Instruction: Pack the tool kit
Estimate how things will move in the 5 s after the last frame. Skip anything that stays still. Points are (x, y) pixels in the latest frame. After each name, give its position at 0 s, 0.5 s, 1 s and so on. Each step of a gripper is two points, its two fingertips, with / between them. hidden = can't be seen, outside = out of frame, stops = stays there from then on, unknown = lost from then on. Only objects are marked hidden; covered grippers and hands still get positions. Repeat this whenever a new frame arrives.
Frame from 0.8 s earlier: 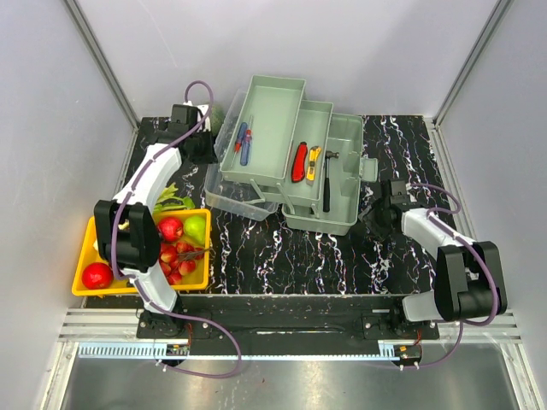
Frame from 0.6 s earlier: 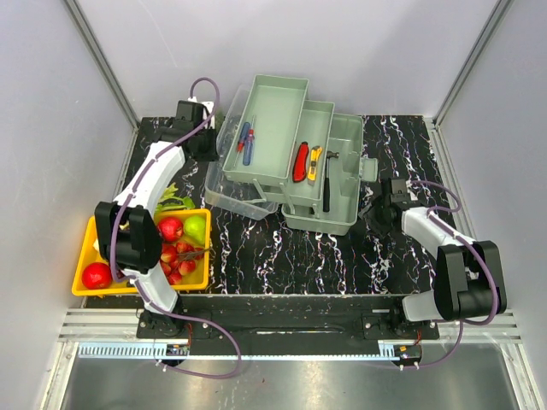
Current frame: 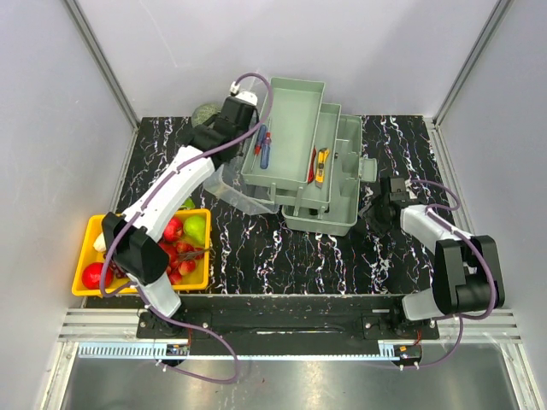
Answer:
green toolbox with clear lid: (292, 160) (294, 156) (293, 155) (286, 153) (281, 155) (287, 163) stops
left gripper: (237, 160)/(238, 149) (253, 148)/(259, 137) (261, 143)/(267, 130) (269, 146)/(273, 132) (299, 161)/(301, 151) (314, 171)/(319, 160) (325, 166)/(340, 141) (275, 136)/(270, 101) (265, 151)/(243, 115) (269, 154)/(243, 118) (268, 159)/(243, 124)
right gripper: (359, 214)/(371, 231) (358, 214)/(367, 229) (354, 209)/(360, 223) (340, 203)/(346, 216) (330, 203)/(337, 216) (328, 203)/(335, 216) (330, 204)/(337, 217) (348, 207)/(359, 223) (343, 203)/(355, 220) (339, 183)/(340, 198) (334, 161)/(336, 179)

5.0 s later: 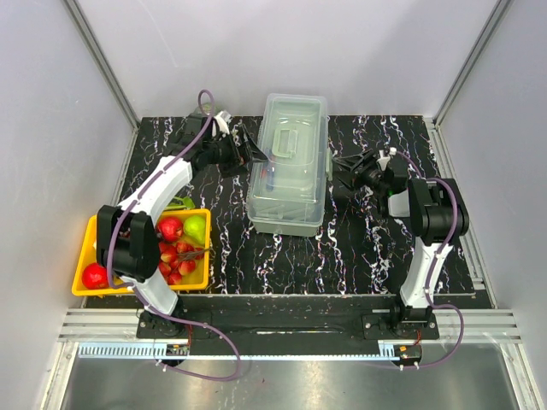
left gripper: (268, 160)/(243, 125) (271, 160)/(245, 125) (274, 161)/(248, 125) (274, 160)/(249, 125) (273, 159)/(251, 124) (271, 157)/(252, 122) (272, 155)/(253, 119) (272, 156)/(253, 119) (268, 159)/(249, 123) (238, 179)/(220, 145) (208, 198)/(190, 167)
right gripper: (333, 160)/(336, 178) (331, 159)/(334, 178) (329, 159)/(333, 178) (329, 160)/(332, 177) (330, 166)/(333, 178) (330, 171)/(337, 178) (329, 168)/(335, 172) (328, 167)/(333, 171) (332, 167)/(336, 173) (363, 177)/(370, 186) (394, 187)/(405, 200)

